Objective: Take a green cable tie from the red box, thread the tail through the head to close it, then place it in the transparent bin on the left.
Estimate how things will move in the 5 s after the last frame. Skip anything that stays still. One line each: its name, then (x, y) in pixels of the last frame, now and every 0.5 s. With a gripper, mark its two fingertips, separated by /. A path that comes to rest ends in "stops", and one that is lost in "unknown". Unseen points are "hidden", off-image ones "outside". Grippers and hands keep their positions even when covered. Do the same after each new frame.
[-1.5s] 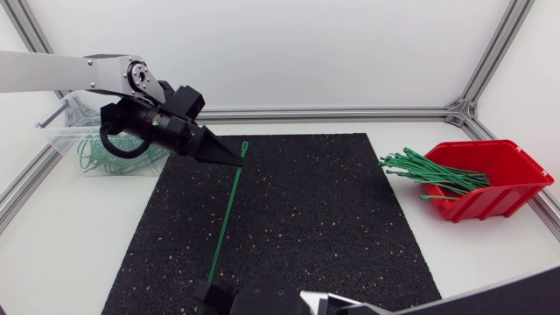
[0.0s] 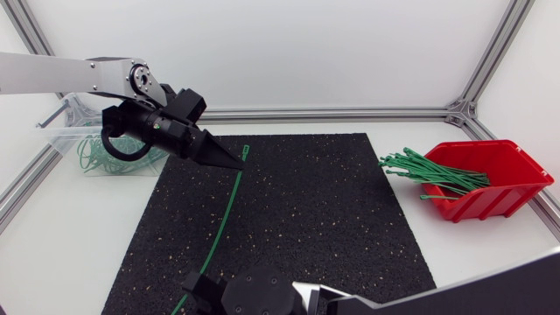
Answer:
green cable tie: (218, 238) (219, 239) (219, 240) (219, 241) (218, 239) (220, 234) (223, 229) (225, 224) (227, 230) (223, 239) (222, 242)
robot's right gripper: (189, 288)/(187, 287) (196, 276)/(194, 273) (192, 296)/(187, 293) (186, 308)/(181, 304) (186, 307)/(183, 304) (187, 305)/(184, 302) (190, 276)/(189, 274) (189, 270)/(189, 270) (207, 280)/(200, 268) (223, 278)/(208, 257) (218, 282)/(205, 273)

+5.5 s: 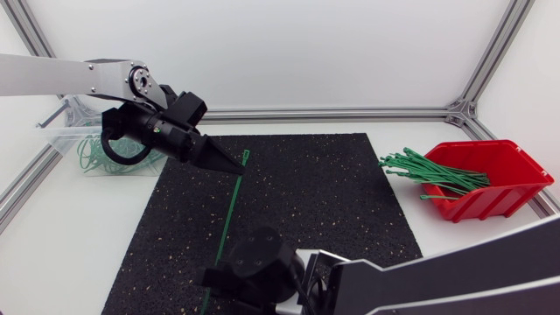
green cable tie: (221, 242) (218, 239) (217, 239) (216, 240) (217, 239) (223, 224) (228, 209) (234, 206) (243, 212) (253, 217) (268, 205)
robot's left gripper: (244, 174)/(244, 174) (241, 171)/(241, 171) (241, 169)/(241, 169) (241, 169)/(241, 169) (241, 170)/(241, 170) (240, 170)/(240, 170) (234, 162)/(234, 162) (241, 161)/(241, 161) (244, 168)/(244, 168) (255, 182)/(255, 182) (261, 185)/(261, 185)
robot's right gripper: (222, 277)/(207, 274) (211, 269)/(196, 268) (202, 288)/(188, 288) (201, 297)/(192, 297) (196, 296)/(193, 296) (195, 281)/(195, 281) (204, 238)/(204, 238) (213, 264)/(213, 264) (232, 252)/(232, 252) (247, 261)/(247, 261) (261, 226)/(261, 226)

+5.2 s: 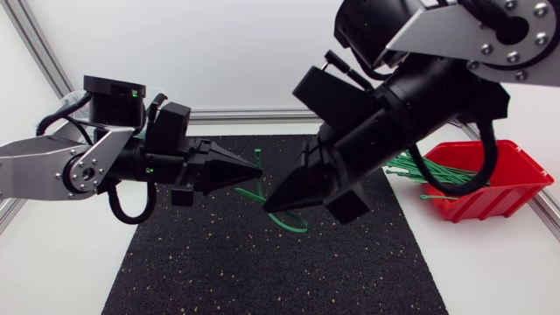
green cable tie: (274, 199) (275, 185) (276, 171) (280, 164) (288, 168) (297, 173) (298, 174) (295, 170) (292, 156) (283, 147) (279, 143)
robot's left gripper: (262, 176)/(262, 176) (262, 161)/(262, 161) (261, 143)/(261, 143) (271, 120)/(271, 120) (259, 108)/(259, 108) (253, 126)/(253, 126) (278, 143)/(278, 143) (272, 138)/(272, 138) (269, 135)/(269, 135) (265, 131)/(265, 131) (263, 130)/(263, 130)
robot's right gripper: (261, 212)/(261, 212) (252, 200)/(252, 200) (238, 168)/(238, 168) (254, 161)/(254, 161) (248, 148)/(248, 148) (243, 140)/(243, 140) (259, 130)/(259, 130) (225, 131)/(225, 131) (231, 93)/(232, 95) (223, 94)/(223, 94) (227, 82)/(227, 82)

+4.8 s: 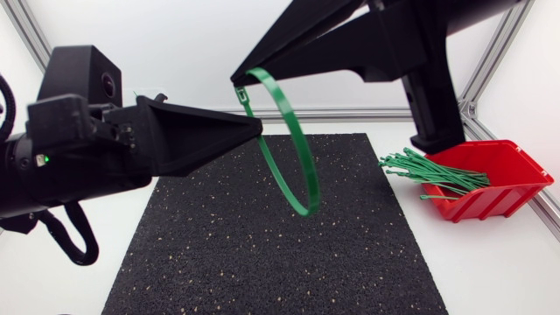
green cable tie: (280, 142) (278, 144) (277, 148) (275, 149) (275, 152) (276, 156) (277, 160) (283, 161) (283, 167) (284, 168) (288, 166)
robot's left gripper: (263, 129)/(263, 129) (263, 130)/(263, 130) (262, 128)/(262, 128) (266, 133)/(266, 133) (266, 138)/(266, 138) (267, 139)/(267, 139) stops
robot's right gripper: (225, 85)/(225, 85) (226, 87)/(226, 87) (227, 97)/(227, 97) (227, 95)/(227, 95) (234, 97)/(234, 97) (251, 101)/(251, 101) (239, 116)/(239, 116) (245, 115)/(245, 115) (245, 118)/(253, 133) (242, 124)/(248, 137) (254, 128)/(255, 131)

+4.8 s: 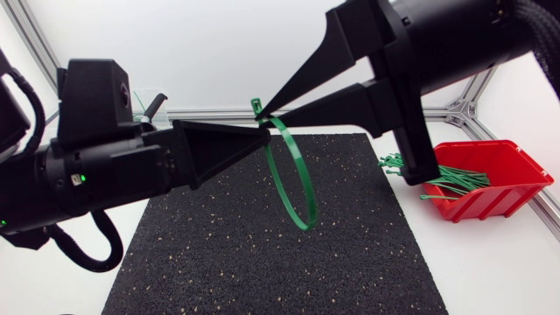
green cable tie: (287, 167) (290, 164) (290, 161) (287, 159) (286, 159) (285, 156) stops
robot's right gripper: (250, 120)/(254, 127) (261, 123)/(261, 124) (249, 117)/(249, 117) (245, 111)/(245, 111) (247, 109)/(247, 109) (244, 103)/(244, 103) (244, 100)/(244, 100) (244, 92)/(244, 92) (247, 103)/(247, 103) (244, 98)/(244, 98) (241, 102)/(241, 102)

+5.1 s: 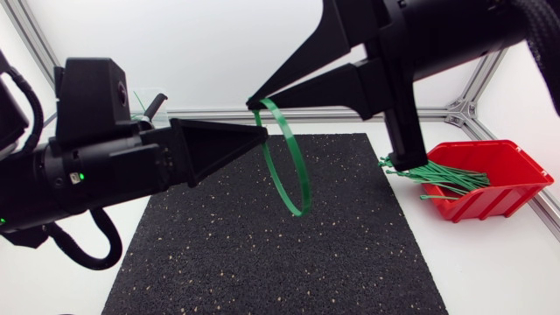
green cable tie: (283, 157) (281, 155) (279, 156) (271, 146) (269, 151) (268, 149) (269, 149) (270, 147) (269, 149) stops
robot's left gripper: (268, 136)/(268, 136) (268, 136)/(268, 136) (264, 130)/(264, 130) (254, 120)/(254, 120) (255, 127)/(255, 127) (256, 129)/(256, 129) (257, 133)/(257, 133) stops
robot's right gripper: (241, 106)/(241, 106) (240, 104)/(240, 104) (239, 111)/(239, 111) (238, 106)/(238, 106) (232, 113)/(232, 113) (229, 105)/(229, 105) (229, 100)/(229, 100) (231, 99)/(231, 99) (231, 99)/(231, 99) (233, 105)/(233, 105) (230, 107)/(230, 107)

